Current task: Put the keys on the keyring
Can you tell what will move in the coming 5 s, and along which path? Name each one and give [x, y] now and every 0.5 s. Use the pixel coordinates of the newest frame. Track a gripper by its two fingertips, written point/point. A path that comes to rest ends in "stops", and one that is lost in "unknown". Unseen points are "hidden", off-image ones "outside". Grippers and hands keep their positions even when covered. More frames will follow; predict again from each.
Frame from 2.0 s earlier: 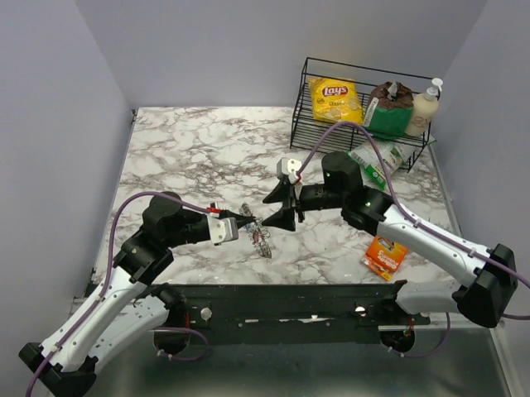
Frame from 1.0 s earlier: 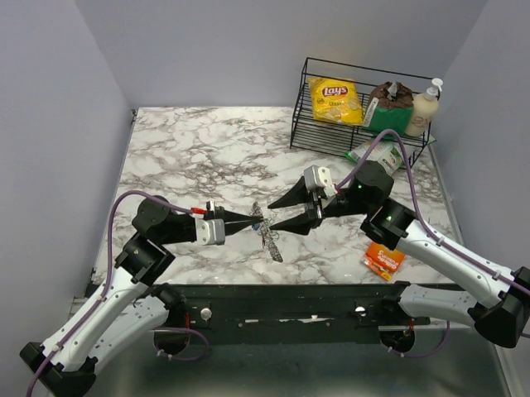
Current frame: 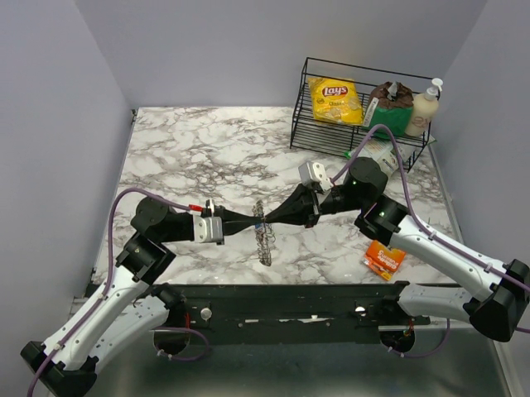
robot's left gripper: [265, 220]/[265, 220] [263, 215]/[263, 223] [264, 203]/[265, 217] [268, 199]/[270, 212] [268, 204]/[270, 213] [270, 205]/[272, 212] [264, 201]/[268, 216] [266, 200]/[269, 212] [270, 204]/[271, 213] [269, 208]/[270, 213] [269, 213]/[269, 213]

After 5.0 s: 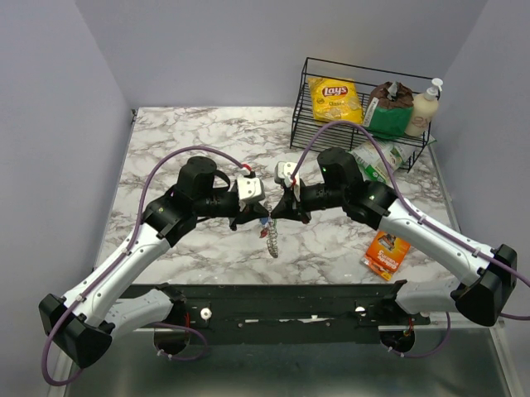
robot's right gripper: [270, 215]/[270, 215] [272, 220]/[273, 202] [281, 212]/[285, 187] [285, 221]/[281, 203] [281, 221]/[277, 208] [275, 219]/[273, 214] [274, 217]/[274, 217] [280, 222]/[277, 212] [278, 226]/[274, 212] stops

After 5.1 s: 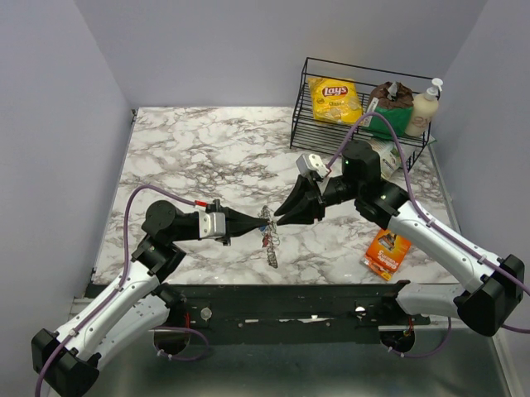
robot's left gripper: [270, 221]/[270, 221] [270, 221]/[270, 221] [269, 221]/[269, 221] [269, 221]/[269, 221] [270, 218]/[270, 218] [269, 219]/[269, 219] [271, 220]/[271, 220] [271, 219]/[271, 219] [271, 219]/[271, 219] [269, 199]/[270, 212] [269, 207]/[270, 217]
robot's right gripper: [276, 222]/[274, 216] [275, 220]/[275, 220] [274, 221]/[274, 221] [272, 224]/[272, 224] [268, 227]/[268, 226] [280, 231]/[277, 204] [280, 226]/[276, 207] [274, 223]/[272, 216] [272, 219]/[272, 219] [269, 211]/[269, 211] [271, 212]/[271, 212]

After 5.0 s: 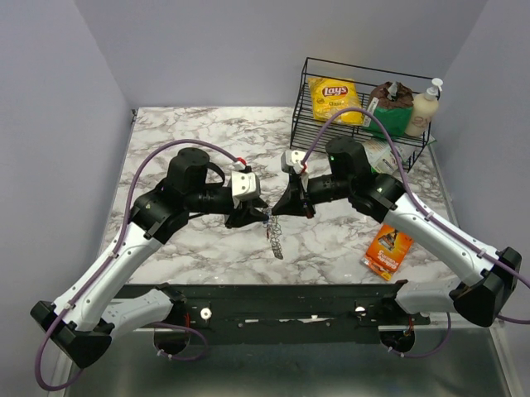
large metal keyring with tagged keys: [274, 233] [273, 229] [269, 231] [269, 233] [269, 233] [269, 233] [264, 229] [263, 227] [267, 229] [276, 215] [281, 196]
robot's left gripper: [269, 207]/[270, 217] [271, 208]/[271, 213] [270, 213]/[270, 213] [270, 215]/[270, 215] [269, 212]/[269, 212] [269, 212]/[269, 212] [269, 211]/[269, 211] [270, 213]/[270, 213] [269, 214]/[269, 214] [275, 200]/[275, 200] [284, 167]/[284, 167]
robot's right gripper: [271, 212]/[271, 212] [271, 212]/[271, 212] [272, 214]/[272, 205] [277, 213]/[278, 193] [276, 215]/[276, 200] [273, 215]/[273, 215] [271, 216]/[271, 216] [267, 216]/[267, 214] [280, 220]/[286, 192] [286, 209]/[301, 182] [295, 202]/[314, 180]

